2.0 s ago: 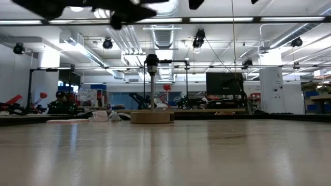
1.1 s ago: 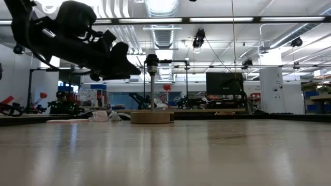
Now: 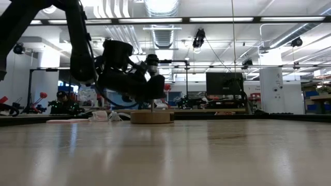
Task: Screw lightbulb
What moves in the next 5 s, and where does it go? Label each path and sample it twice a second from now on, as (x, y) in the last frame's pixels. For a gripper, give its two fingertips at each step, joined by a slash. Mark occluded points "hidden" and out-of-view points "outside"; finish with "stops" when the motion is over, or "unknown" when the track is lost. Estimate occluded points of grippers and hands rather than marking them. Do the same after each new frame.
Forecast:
table lamp with round wooden base: (152, 95) (154, 95) (165, 88) (174, 86) (176, 89) stops
white light bulb: hidden hidden hidden hidden (174, 2) (174, 5) (172, 10) stops
robot's left gripper: (160, 98)/(167, 97) (158, 96)/(159, 96) (173, 90)/(174, 89) (184, 92)/(186, 91) (177, 94)/(183, 93) (177, 82)/(184, 78) (173, 70)/(179, 64) (166, 74)/(171, 67) (150, 55)/(151, 43) (131, 14)/outside outside
robot's right gripper: outside outside outside outside (171, 10)/(171, 14) (171, 21)/(171, 24) (171, 24)/(170, 27) (172, 25)/(171, 28) stops

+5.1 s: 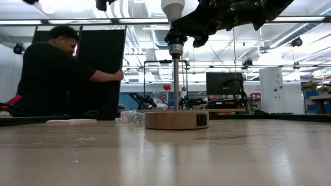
white light bulb: (173, 9) (173, 9) (174, 9) (173, 10) (172, 10) (172, 11) (172, 10) (174, 9) hidden hidden (234, 16)
robot's left gripper: outside outside outside outside outside outside outside outside outside outside (132, 7)/outside
robot's right gripper: (173, 27)/(172, 30) (173, 28)/(172, 30) (173, 28)/(172, 31) (173, 30)/(173, 33) (172, 29)/(172, 32) (171, 27)/(171, 30) (172, 28)/(172, 31) (173, 27)/(172, 30) outside outside (241, 38)/(237, 44)

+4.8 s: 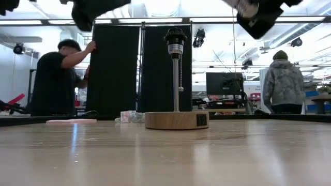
white light bulb: (238, 1) (229, 37) (220, 73) (209, 90) (186, 31) (175, 5) (172, 2) stops
robot's left gripper: outside (130, 26)/outside (143, 60)/(140, 37) (155, 76)/(162, 66) (163, 1)/outside outside outside outside outside stops
robot's right gripper: (246, 6)/(241, 15) (267, 103)/(261, 105) (251, 130)/(244, 129) (237, 107)/(232, 106) (188, 39)/(186, 44) (176, 19)/(174, 25) (169, 3)/(168, 10) outside/(164, 3) outside/(164, 2) outside/(164, 4) outside/(164, 11)

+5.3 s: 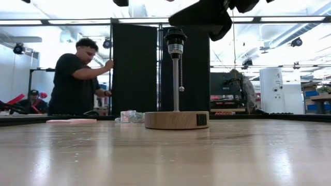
white light bulb: hidden hidden (167, 1) (172, 6) (173, 11) (175, 14) (175, 14) (173, 15) (173, 14) (174, 13) (175, 11)
robot's left gripper: outside outside outside (176, 4)/outside (177, 14)/(188, 1) (180, 17)/(190, 5) (185, 18)/(191, 7) (184, 19)/(189, 8) (178, 21)/(183, 9) stops
robot's right gripper: outside/(167, 20) (191, 14)/(187, 29) (215, 38)/(210, 48) (211, 55)/(207, 65) (209, 52)/(206, 62) (210, 52)/(207, 63) (218, 45)/(210, 61) (208, 24)/(200, 44) (205, 23)/(198, 42) outside/(198, 4) outside/(197, 8)

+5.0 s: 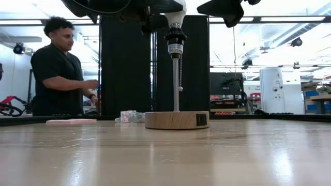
white light bulb: (175, 11) (173, 12) (170, 13) stops
robot's right gripper: outside/(197, 8) outside outside outside outside outside (149, 0)/(152, 5) outside outside (155, 0)/(155, 0) (160, 0)/(160, 0)

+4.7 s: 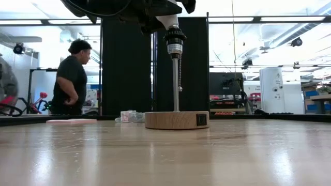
white light bulb: (167, 14) (169, 14) (170, 14) (171, 14) (172, 13) (174, 13) stops
robot's right gripper: outside outside/(160, 0) outside (161, 0)/(161, 0) outside outside outside outside stops

